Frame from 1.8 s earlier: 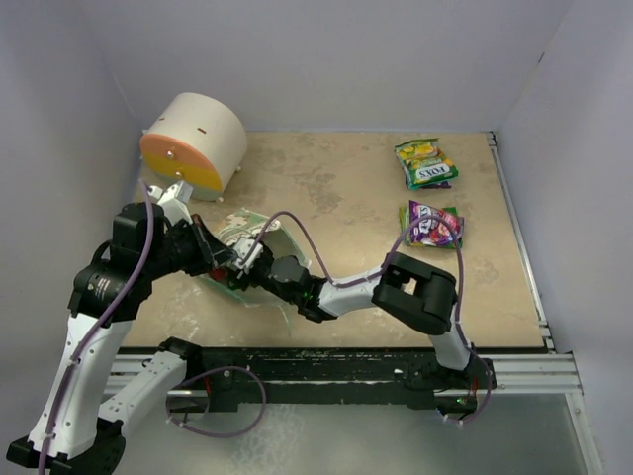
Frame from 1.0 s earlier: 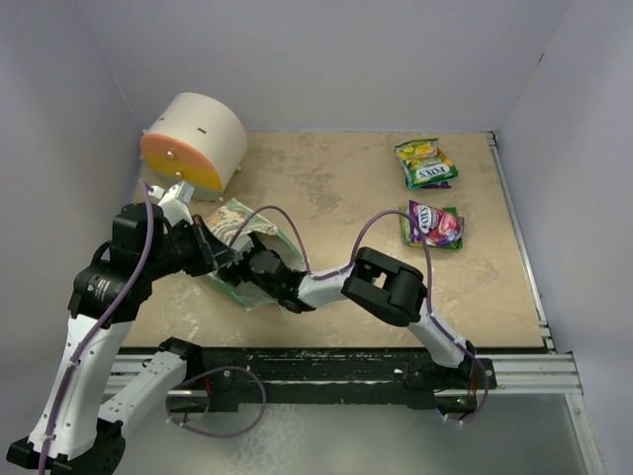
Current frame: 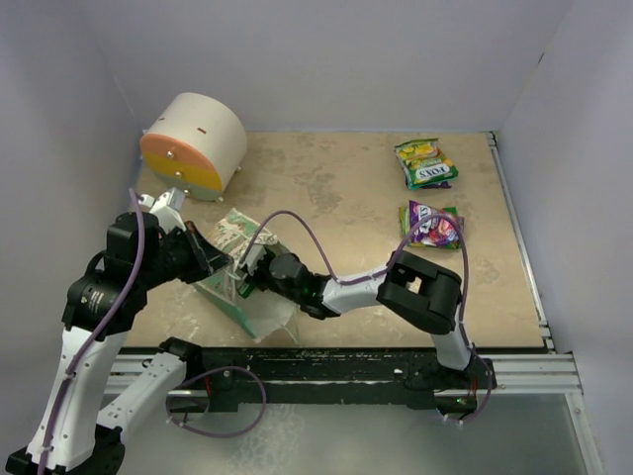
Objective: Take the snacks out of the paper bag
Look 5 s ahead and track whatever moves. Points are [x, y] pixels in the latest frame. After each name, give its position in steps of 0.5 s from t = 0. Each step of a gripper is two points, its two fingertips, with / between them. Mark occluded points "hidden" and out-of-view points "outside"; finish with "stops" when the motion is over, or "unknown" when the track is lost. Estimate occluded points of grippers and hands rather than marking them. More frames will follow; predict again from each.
green patterned paper bag: [244, 275] [252, 279] [257, 281] [257, 281] [257, 285] [257, 276] [257, 276] [257, 278] [256, 275] [258, 272] [260, 270]
green and yellow candy packet: [245, 281] [255, 291] [268, 295] [265, 297] hidden hidden hidden [265, 283] [276, 279] [322, 248] [383, 204]
left gripper: [232, 258]/[229, 263] [236, 249]/[233, 254] [237, 240]/[234, 245] [239, 239]/[236, 244] [242, 240]/[239, 245] [239, 245]/[236, 250] stops
right gripper: [234, 270]/[237, 286] [245, 277]/[246, 290] [257, 275]/[260, 288] [255, 282]/[258, 298] [246, 288]/[251, 302] [238, 280]/[241, 292] [241, 280]/[244, 289] [260, 282]/[260, 288] [284, 284]/[284, 290] [329, 260]/[328, 266] [386, 221]/[382, 225]

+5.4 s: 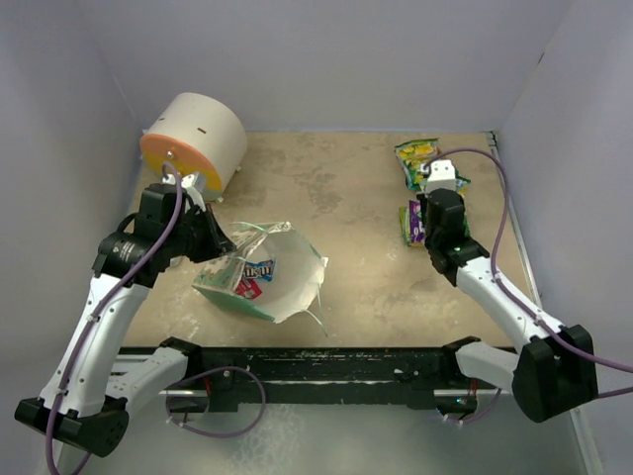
green patterned paper bag: [262, 272] [263, 273] [263, 274] [263, 274] [265, 276] [265, 277] [269, 281] [264, 301] [254, 306] [253, 305] [257, 301]
green and yellow candy packet: [445, 203] [438, 206] [437, 212] [437, 216] [438, 218] stops
left gripper: [236, 246]/[233, 251] [238, 244]/[235, 249] [235, 242]/[232, 246] [234, 240]/[231, 245] [240, 245]/[237, 250] [249, 239]/[246, 244] [260, 255]/[257, 260] [245, 296]/[242, 301] [247, 287]/[244, 292] [253, 281]/[250, 286] [257, 279]/[254, 284]
right gripper: [438, 199]/[433, 200] [437, 206]/[430, 207] [435, 208]/[425, 208] [433, 206]/[420, 210] [429, 193]/[417, 215] [419, 186]/[412, 218] [358, 220]/[370, 243] [312, 258]/[334, 277] [312, 267]/[313, 300] [291, 292]/[287, 326] [261, 317]/[259, 342]

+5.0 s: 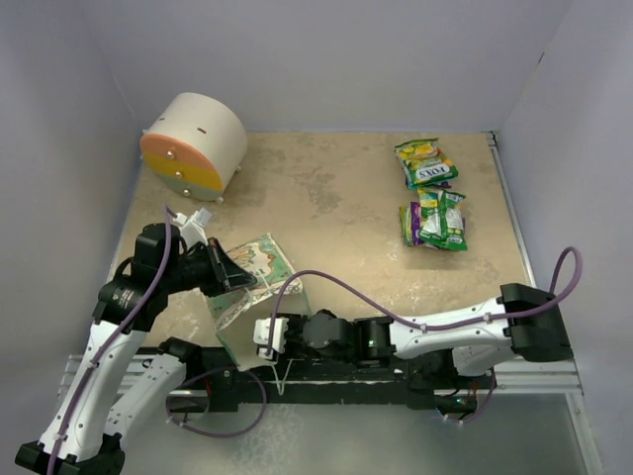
green patterned paper bag: [257, 301] [256, 299] [254, 296] [248, 287] [243, 281] [238, 272] [234, 265] [233, 262] [231, 253] [232, 251] [237, 254]
left gripper: [257, 279]/[254, 284] [256, 279]/[253, 284] [254, 278]/[252, 283] [254, 275]/[251, 280] [253, 270]/[251, 275] [251, 268]/[248, 273] [247, 269]/[244, 274] [244, 270]/[241, 275] [240, 268]/[238, 273] [240, 260]/[237, 265] [246, 255]/[243, 260]
right gripper: [259, 319]/[257, 343] [252, 311]/[253, 334] [246, 304]/[248, 325] [237, 297]/[242, 317] [227, 291]/[233, 310] [218, 280]/[223, 299] [216, 261]/[215, 281] [216, 256]/[212, 276] [215, 241]/[210, 260] [215, 251]/[213, 271] [225, 276]/[225, 294]

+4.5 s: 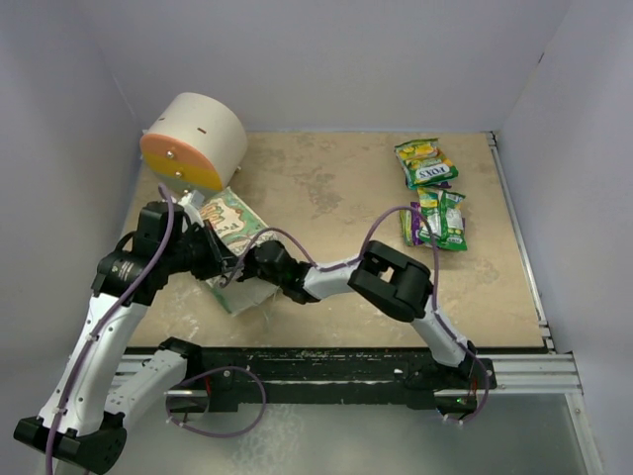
green patterned paper bag: [232, 251] [237, 254] [239, 259] [237, 261] [235, 262] [234, 260] [240, 258] [239, 265] [235, 269] [225, 271] [216, 276]
red snack packet: hidden hidden [231, 269] [228, 275] [225, 279] [225, 281] [228, 278] hidden hidden hidden hidden
left gripper: [240, 259]/[237, 264] [247, 255]/[244, 260] [252, 252]/[249, 257] [256, 254]/[253, 259] [259, 255]/[256, 260] [256, 256]/[253, 261] [245, 263]/[242, 268] [247, 258]/[244, 263] [254, 252]/[251, 257] [258, 254]/[255, 259] [264, 253]/[261, 258]
right gripper: [215, 252]/[214, 272] [226, 277]/[226, 296] [217, 275]/[218, 294] [213, 268]/[213, 287] [209, 262]/[208, 279] [205, 258]/[203, 276] [209, 252]/[208, 270] [217, 265]/[218, 282] [212, 272]/[212, 288] [202, 269]/[202, 286] [197, 269]/[197, 286]

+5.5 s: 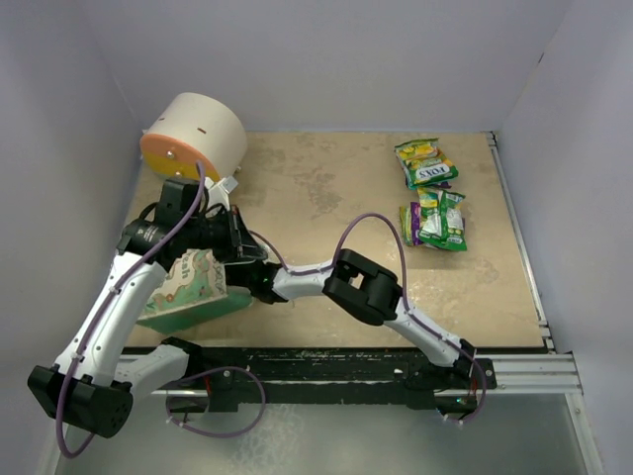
green patterned paper bag: [202, 283] [211, 269] [232, 249] [236, 264] [237, 264] [237, 263] [236, 262] [234, 259] [239, 261] [252, 258] [241, 286]
left gripper: [267, 253]/[264, 258] [267, 253]/[264, 258] [261, 251]/[258, 256] [262, 249]/[259, 254] [259, 250]/[256, 255] [266, 246]/[263, 251] [264, 246]/[261, 251] [262, 245]/[259, 249] [269, 229]/[266, 234] [299, 212]/[296, 217] [272, 256]/[268, 261]
right gripper: [188, 270]/[189, 287] [192, 256]/[190, 273] [225, 246]/[224, 262] [248, 266]/[250, 282] [264, 286]/[283, 305] [250, 304]/[272, 324] [259, 282]/[263, 300] [242, 274]/[243, 291] [240, 260]/[240, 275] [251, 248]/[247, 262] [229, 275]/[225, 289]

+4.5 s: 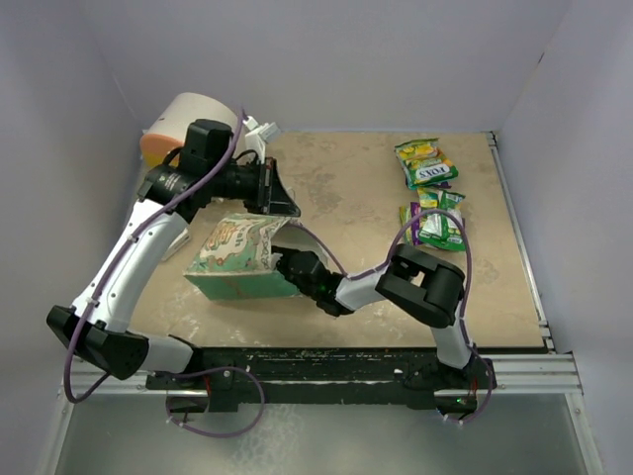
green patterned paper bag: [253, 258] [240, 288] [246, 273] [274, 267] [256, 266] [249, 260] [248, 251] [248, 244] [256, 246] stops
left gripper: [301, 211]/[298, 216] [270, 259]/[266, 264] [275, 240]/[271, 244] [287, 237]/[283, 242] [286, 246]/[282, 251] [281, 250]/[277, 255] [277, 252]/[273, 257] [272, 253]/[268, 257] [264, 246]/[260, 250] [262, 238]/[258, 243] [264, 232]/[260, 237]
right gripper: [252, 247]/[247, 261] [227, 277]/[224, 291] [230, 265]/[226, 279] [257, 261]/[251, 274] [235, 258]/[230, 270] [224, 250]/[220, 261] [225, 242]/[221, 252] [228, 237]/[224, 244] [239, 244]/[236, 250] [254, 257]/[252, 262] [282, 269]/[280, 274]

